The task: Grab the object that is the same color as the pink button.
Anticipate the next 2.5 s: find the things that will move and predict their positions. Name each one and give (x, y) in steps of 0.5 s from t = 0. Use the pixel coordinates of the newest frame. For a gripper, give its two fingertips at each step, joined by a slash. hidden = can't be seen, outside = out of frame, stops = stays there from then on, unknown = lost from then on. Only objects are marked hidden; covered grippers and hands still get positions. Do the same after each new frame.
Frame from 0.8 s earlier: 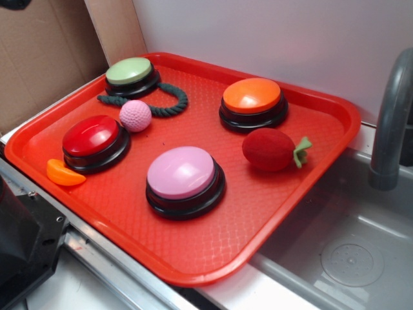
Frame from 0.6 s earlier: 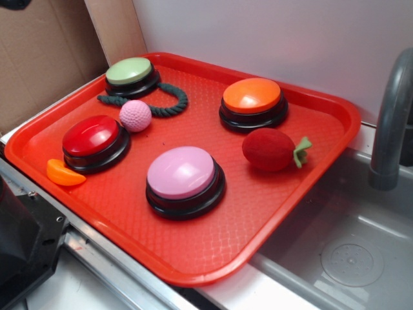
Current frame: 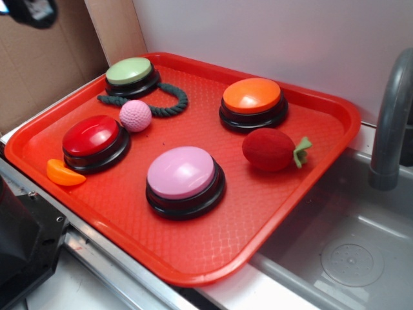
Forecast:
pink golf ball: (136, 116) (136, 116) (135, 116) (135, 116) (135, 117) (132, 92)
robot's right gripper: (17, 17)/(50, 27) (69, 49)/(104, 57) (102, 86)/(137, 96) (117, 115)/(150, 127) (127, 120)/(151, 131) (128, 103)/(147, 110)

